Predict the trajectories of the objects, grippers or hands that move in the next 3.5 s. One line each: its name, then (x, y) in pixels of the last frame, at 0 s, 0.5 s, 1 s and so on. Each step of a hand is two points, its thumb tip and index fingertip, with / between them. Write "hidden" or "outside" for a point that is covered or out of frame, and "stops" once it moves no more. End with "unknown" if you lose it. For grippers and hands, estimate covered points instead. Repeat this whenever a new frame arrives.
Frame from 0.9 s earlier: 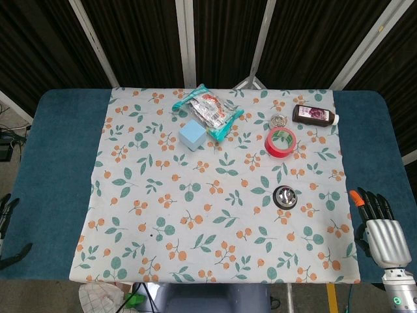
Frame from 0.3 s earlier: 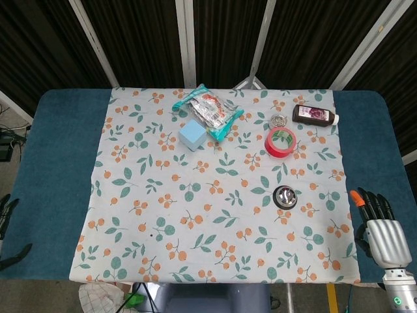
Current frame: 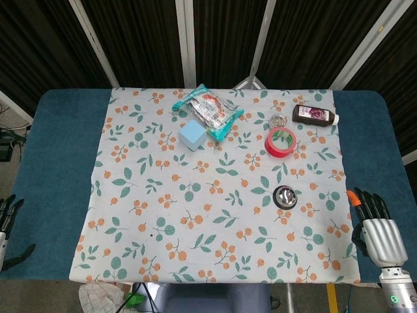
left robot hand: (34, 245)/(23, 200) (37, 244)/(27, 199) (38, 243)/(28, 198) (38, 241)/(28, 197) (38, 240)/(28, 195) (38, 239)/(27, 194) (40, 241)/(31, 196) (35, 243)/(23, 198)
right robot hand: (360, 225)/(349, 192) (334, 213)/(323, 183) (298, 200)/(288, 173) (281, 191)/(271, 168) (272, 189)/(261, 167) (265, 188)/(254, 163) (287, 192)/(270, 162) (349, 227)/(338, 192)

